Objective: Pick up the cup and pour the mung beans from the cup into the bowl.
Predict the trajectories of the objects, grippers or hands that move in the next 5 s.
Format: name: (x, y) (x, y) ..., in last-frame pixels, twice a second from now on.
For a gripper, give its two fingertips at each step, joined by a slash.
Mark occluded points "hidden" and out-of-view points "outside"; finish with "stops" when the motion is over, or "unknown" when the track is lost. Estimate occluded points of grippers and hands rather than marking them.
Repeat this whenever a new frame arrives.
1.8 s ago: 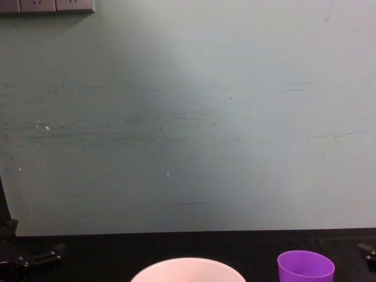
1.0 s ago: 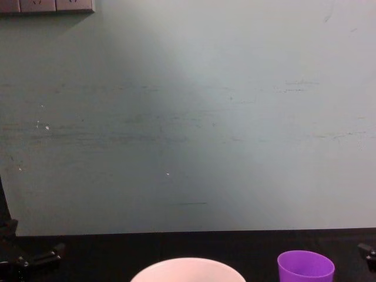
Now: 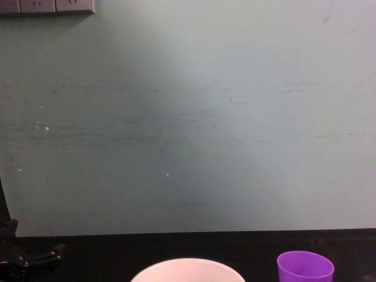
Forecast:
purple cup: (305, 274) (305, 274) (305, 274) (305, 274) (303, 273) (302, 271) (304, 264) (314, 223) (327, 139) (332, 99) (332, 98)
right gripper: outside (318, 281)/(348, 276) (301, 281)/(334, 269) (280, 281)/(315, 259) (273, 281)/(307, 257) (271, 277)/(304, 255) (275, 266)/(308, 247) (283, 212)/(316, 200) (294, 120)/(329, 115) (298, 80)/(335, 76) (298, 78)/(335, 74)

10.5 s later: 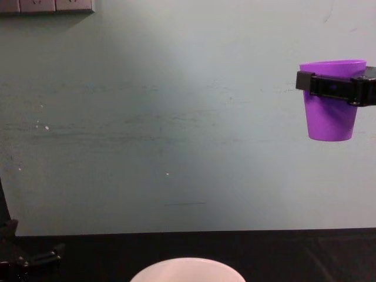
purple cup: (331, 99) (331, 99) (331, 99) (331, 99) (331, 99) (331, 99) (331, 99) (331, 99) (320, 98) (287, 134) (254, 178)
right gripper: (298, 80)/(334, 75) (298, 80)/(334, 75) (298, 80)/(334, 75) (298, 80)/(334, 75) (298, 80)/(334, 75) (298, 80)/(334, 75) (298, 80)/(334, 75) (298, 80)/(334, 75) (287, 80)/(322, 76) (255, 126)/(286, 109) (223, 185)/(247, 150)

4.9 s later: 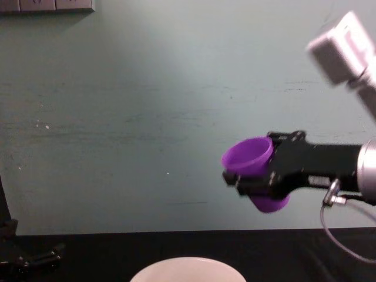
purple cup: (257, 174) (241, 197) (237, 208) (236, 210) (234, 214) (233, 212) (234, 211) (232, 209) stops
mung beans: hidden hidden hidden (235, 221) (226, 229) (221, 232) (220, 237) (213, 244) hidden hidden hidden
right gripper: (224, 177)/(253, 145) (216, 219)/(226, 171) (215, 233)/(216, 186) (216, 238)/(209, 189) (217, 241)/(204, 193) (218, 239)/(202, 192) (221, 240)/(203, 193) (220, 239)/(198, 194) (221, 239)/(196, 197) (222, 239)/(195, 199) (223, 239)/(194, 201)

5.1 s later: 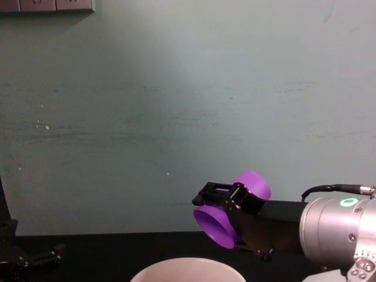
purple cup: (231, 210) (236, 203) (238, 198) (232, 199) (226, 200) (231, 205) (253, 219) (275, 232) (287, 245) (291, 257) (295, 269)
right gripper: (223, 239)/(194, 201) (226, 233)/(200, 190) (226, 228)/(202, 182) (221, 229)/(195, 185) (217, 232)/(187, 191) (220, 233)/(197, 194) (234, 233)/(234, 199) (248, 232)/(270, 203) (257, 241)/(288, 215) (261, 255)/(294, 233) (266, 270)/(300, 250)

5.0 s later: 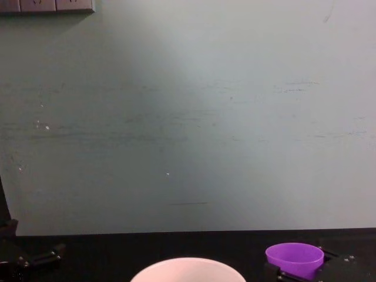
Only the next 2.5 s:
purple cup: (295, 269) (295, 271) (295, 273) (295, 274) (299, 275) (300, 276)
right gripper: (266, 270)/(300, 250) (267, 272)/(301, 251) (265, 273)/(299, 249) (264, 272)/(300, 247) (275, 242)/(310, 222) (313, 199)/(353, 189)

